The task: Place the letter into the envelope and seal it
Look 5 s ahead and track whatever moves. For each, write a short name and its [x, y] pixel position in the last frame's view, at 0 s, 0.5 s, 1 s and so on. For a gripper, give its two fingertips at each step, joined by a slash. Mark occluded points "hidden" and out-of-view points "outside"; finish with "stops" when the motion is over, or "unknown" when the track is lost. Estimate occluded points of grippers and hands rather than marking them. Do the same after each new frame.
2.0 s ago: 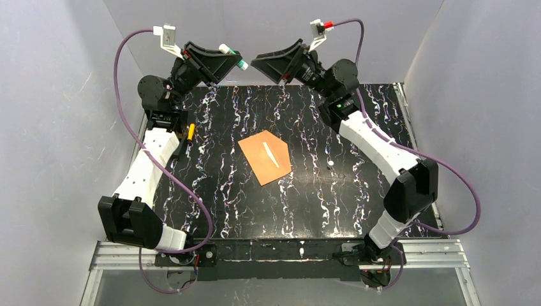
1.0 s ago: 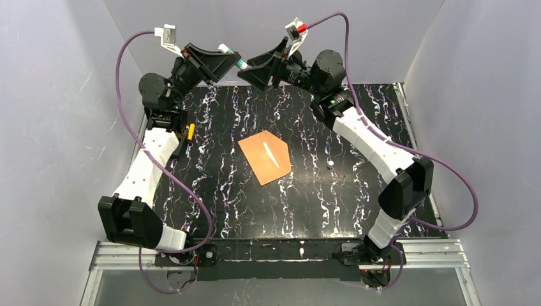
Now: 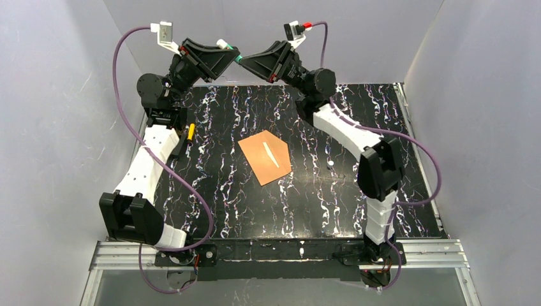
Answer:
green and white glue stick: [232, 52] [236, 52] [235, 52] [241, 50] [243, 49] [243, 49] [244, 46] [245, 48] [244, 54] [240, 67] [239, 79]
robot's left gripper: [237, 48]/[238, 49] [241, 47]/[242, 49] [241, 47]/[241, 49] [246, 42]/[246, 45] [249, 45]/[249, 48] [248, 44]/[249, 48] [250, 41]/[250, 45] [251, 39]/[251, 43] [245, 40]/[247, 46] [237, 55]/[241, 55] [242, 71]/[244, 66]
robot's right gripper: [240, 59]/[239, 59] [247, 56]/[244, 58] [260, 49]/[245, 55] [254, 47]/[239, 55] [257, 47]/[245, 53] [256, 46]/[245, 51] [252, 44]/[244, 49] [249, 45]/[245, 47] [251, 53]/[248, 55] [246, 68]/[247, 69] [245, 78]/[246, 79]

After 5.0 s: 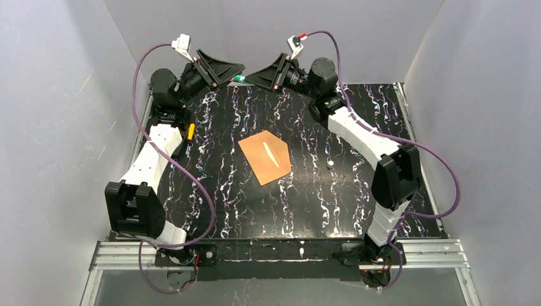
green and white glue stick: [239, 79] [241, 77] [241, 72] [242, 68] stops
robot's left gripper: [242, 70]/[244, 65] [243, 72]/[243, 70] [243, 70]/[243, 69] [240, 63]/[240, 61] stops
robot's right gripper: [245, 78]/[246, 79] [246, 74]/[246, 75] [247, 72]/[247, 74] [246, 68]/[244, 71] [245, 66]/[243, 69] [243, 65]/[242, 67] [242, 65]/[242, 66] [245, 64]/[245, 66] [248, 64]/[248, 66] [246, 62]/[244, 66] [239, 62]/[239, 64]

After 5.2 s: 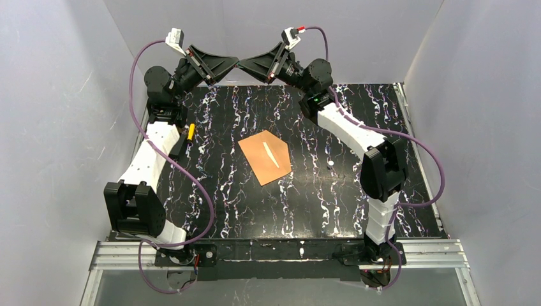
green and white glue stick: [239, 64] [249, 91] [263, 125] [272, 145] hidden hidden hidden hidden hidden hidden hidden
robot's left gripper: [238, 59]/[238, 58] [227, 89]/[232, 77] [212, 128]/[228, 116] [249, 145]/[255, 137] [254, 148]/[257, 145] [253, 150]/[255, 148] stops
robot's right gripper: [239, 62]/[239, 64] [259, 82]/[260, 84] [270, 138]/[273, 137] [269, 155]/[272, 154] [266, 157]/[269, 156] [264, 156]/[268, 155] [259, 149]/[262, 148] [268, 157]/[271, 155] [261, 149]/[264, 148] [267, 157]/[269, 155] [265, 158]/[268, 156]

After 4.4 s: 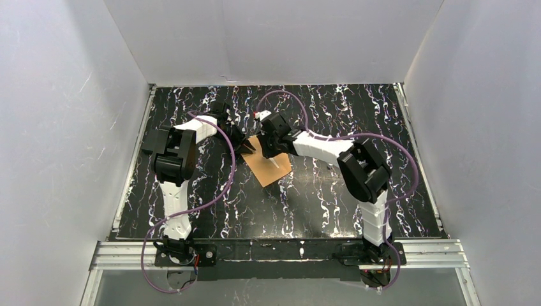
green and white glue stick: hidden hidden hidden [287, 134] [299, 145] [298, 152] [301, 156] [296, 154] [291, 153] [287, 152] [283, 151]
robot's left gripper: [251, 153]/[254, 151] [252, 153]/[254, 151] [252, 153]/[254, 150] [252, 143]/[260, 136] [240, 139]/[252, 131] [232, 151]/[247, 141] [232, 151]/[248, 142] [232, 152]/[248, 142] [233, 153]/[246, 145] [242, 161]/[247, 157] [247, 166]/[251, 163]
robot's right gripper: [265, 155]/[268, 153] [266, 159]/[269, 157] [261, 152]/[264, 150] [282, 136]/[286, 136] [296, 145]/[298, 146] [293, 152]/[295, 154] [300, 154]/[302, 156] [303, 151]/[308, 156] [303, 146]/[309, 149] [290, 153]/[292, 153] [282, 160]/[283, 160]

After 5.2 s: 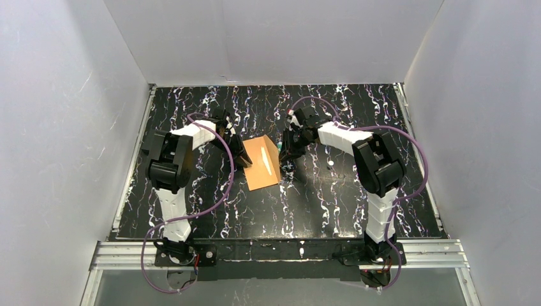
robot's left gripper: [247, 166]/[251, 164] [247, 166]/[250, 164] [247, 166]/[250, 164] [249, 165]/[252, 163] [261, 144]/[264, 141] [264, 146]/[266, 143] [262, 151]/[264, 149] [262, 149]/[263, 147] [260, 148]/[261, 146] [260, 148]/[261, 146] [257, 151]/[259, 149]
robot's right gripper: [278, 160]/[280, 160] [266, 162]/[267, 162] [261, 163]/[262, 163] [261, 163]/[261, 163] [261, 162]/[261, 162] [260, 158]/[261, 157] [259, 156]/[260, 155] [257, 153]/[259, 152] [261, 160]/[262, 159] [266, 169]/[267, 168] [261, 164]/[262, 164]

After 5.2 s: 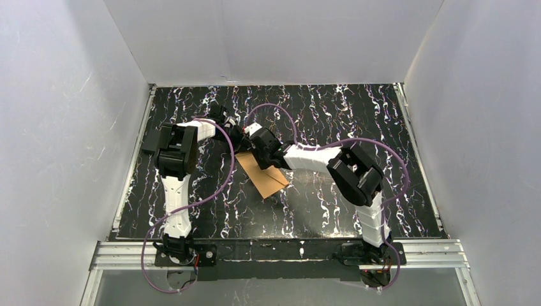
robot's right gripper: [260, 163]/[261, 162] [258, 160]/[258, 159] [260, 166]/[260, 166] [266, 174]/[266, 173] [276, 180]/[276, 180] [266, 169]/[267, 169] [259, 163]/[259, 163] [266, 172]/[266, 172] [268, 175]/[268, 175] [269, 177]/[269, 177] [275, 182]/[275, 182]

